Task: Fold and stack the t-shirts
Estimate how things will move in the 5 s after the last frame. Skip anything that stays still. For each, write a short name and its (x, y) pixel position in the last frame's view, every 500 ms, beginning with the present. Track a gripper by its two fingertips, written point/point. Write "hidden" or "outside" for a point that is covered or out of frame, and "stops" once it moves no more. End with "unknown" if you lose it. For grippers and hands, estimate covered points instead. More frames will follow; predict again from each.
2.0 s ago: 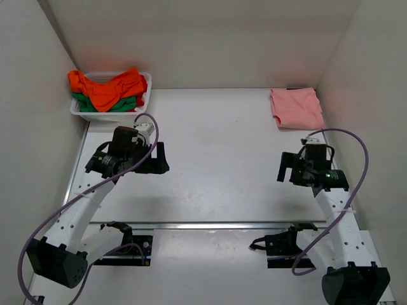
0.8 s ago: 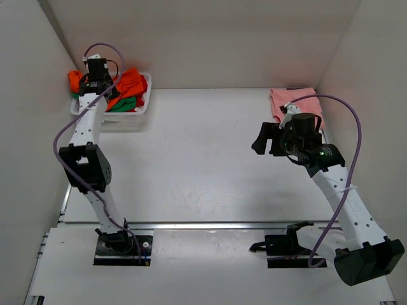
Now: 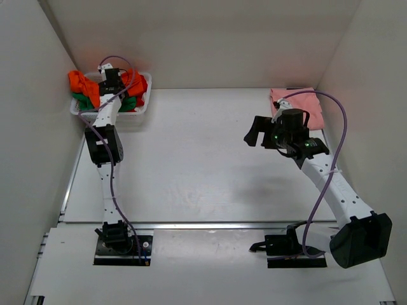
orange t-shirt: (107, 88) (107, 85) (131, 87) (179, 172) (182, 184) (183, 181) (185, 179) (192, 170) (198, 169) (214, 148) (230, 126)
robot's left gripper: (111, 99)/(121, 95) (110, 78)/(110, 78) (101, 22)/(101, 22) (181, 138)/(187, 136) (137, 133)/(147, 127) (116, 152)/(126, 145) (119, 147)/(129, 141) (162, 192)/(173, 189) (166, 205)/(175, 204) (165, 142)/(165, 142) (132, 99)/(132, 99)
robot's right gripper: (245, 138)/(265, 140) (249, 140)/(259, 141) (258, 148)/(268, 149) (241, 158)/(255, 158) (177, 180)/(183, 177) (156, 196)/(166, 186) (178, 165)/(179, 164) (210, 130)/(211, 130) (229, 125)/(230, 125) (263, 106)/(264, 106) (309, 84)/(310, 84)

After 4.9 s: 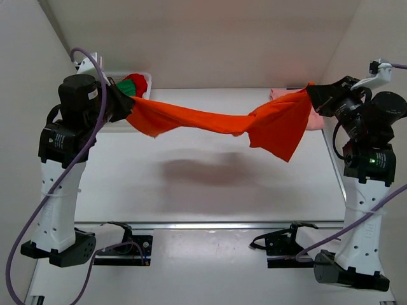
orange t-shirt: (232, 121) (222, 145) (217, 155) (216, 155) (216, 155) (217, 154) (223, 148) (250, 129) (236, 161) (218, 164) (218, 153)
robot's left gripper: (134, 99)/(134, 99) (138, 101)/(138, 101) (150, 131)/(160, 129) (147, 188)/(158, 187) (155, 185)/(167, 182) (162, 184)/(162, 184) (159, 137)/(159, 137) (134, 102)/(134, 102) (147, 108)/(147, 108) (163, 117)/(163, 117) (145, 118)/(154, 115)
robot's right gripper: (308, 85)/(309, 86) (294, 90)/(296, 90) (271, 124)/(291, 132) (270, 162)/(288, 169) (270, 172)/(290, 181) (267, 185)/(272, 186) (288, 123)/(290, 124) (347, 86)/(350, 86) (316, 76)/(318, 76) (253, 86)/(255, 87) (256, 110)/(277, 113)

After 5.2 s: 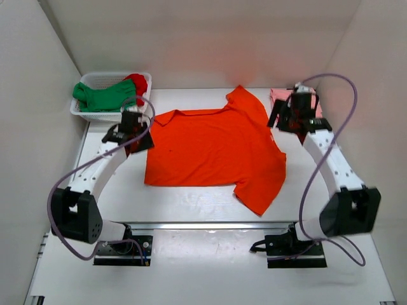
orange t-shirt: (218, 148) (218, 148) (217, 148) (217, 148) (215, 137) (219, 143) (215, 156) (215, 156) (214, 150) stops
robot's left gripper: (143, 148)/(152, 145) (145, 190)/(155, 186) (145, 187)/(156, 183) (148, 183)/(148, 183) (141, 144)/(141, 144) (140, 160)/(140, 160) (141, 185)/(141, 185) (147, 186)/(147, 186) (147, 182)/(147, 182) (150, 191)/(150, 191) (148, 188)/(148, 188)
robot's right gripper: (269, 123)/(287, 127) (259, 191)/(275, 196) (254, 205)/(271, 211) (253, 209)/(254, 210) (265, 159)/(267, 159) (289, 160)/(291, 161) (272, 190)/(274, 190) (268, 168)/(270, 168) (270, 146)/(271, 145) (278, 146)/(279, 146) (272, 150)/(273, 149)

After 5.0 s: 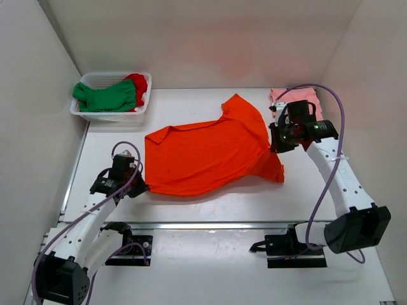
orange t-shirt: (213, 150) (213, 149) (214, 148) (214, 148) (214, 148) (214, 147) (214, 147) (214, 150) (212, 159) stops
robot's left gripper: (148, 188)/(148, 188) (144, 178)/(144, 178) (146, 176)/(146, 176) (147, 172)/(147, 172) (145, 166)/(145, 166) (140, 165)/(148, 159) (145, 185)/(154, 180) (147, 182)/(147, 182) (141, 192)/(145, 189) (140, 158)/(147, 154) (147, 160)/(154, 156)
robot's right gripper: (272, 150)/(273, 149) (266, 139)/(268, 139) (265, 126)/(267, 126) (262, 128)/(263, 127) (265, 128)/(266, 128) (270, 137)/(289, 138) (271, 165)/(287, 168) (287, 168)/(289, 169) (284, 182)/(292, 183) (268, 129)/(284, 130) (253, 107)/(265, 108)

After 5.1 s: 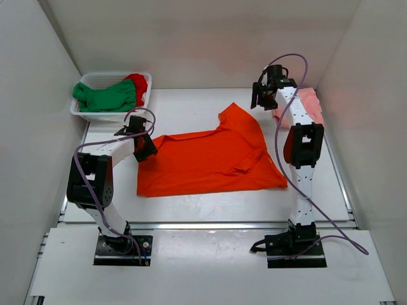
robot's left gripper: (147, 158)/(154, 154) (148, 155)/(154, 151) (151, 151)/(152, 150) (152, 150)/(152, 150) (152, 146)/(152, 146) (151, 146)/(151, 146) (151, 143)/(153, 141) (151, 144)/(155, 140) (153, 146)/(156, 144) (155, 147)/(156, 146) (154, 138)/(154, 138)
robot's right gripper: (252, 108)/(265, 109) (243, 107)/(257, 110) (238, 113)/(253, 116) (234, 106)/(247, 110) (232, 109)/(241, 111) (235, 115)/(236, 115) (238, 114)/(239, 115) (238, 114)/(239, 115) (238, 115)/(239, 115) (239, 115)/(240, 115) (246, 116)/(247, 117)

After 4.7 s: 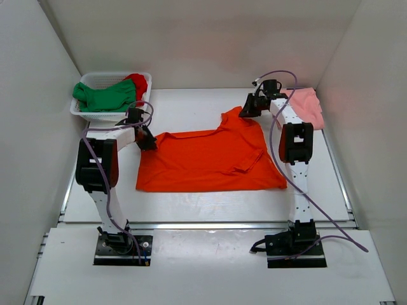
orange t-shirt: (211, 158) (211, 157) (210, 163) (210, 166) stops
robot's left gripper: (156, 147)/(156, 147) (150, 137)/(150, 137) (149, 150)/(149, 150) (144, 158)/(144, 158) (144, 163)/(144, 163) (144, 166)/(144, 166) (141, 147)/(146, 143) (155, 157)/(159, 155) (157, 158)/(157, 158) (153, 158)/(153, 158) (149, 159)/(149, 159)
robot's right gripper: (240, 116)/(241, 116) (248, 110)/(249, 110) (254, 132)/(255, 132) (262, 144)/(264, 144) (263, 160)/(264, 160) (259, 170)/(261, 170) (260, 163)/(273, 163) (254, 143)/(265, 141) (253, 151)/(256, 150) (265, 145)/(267, 145) (266, 146)/(267, 146)

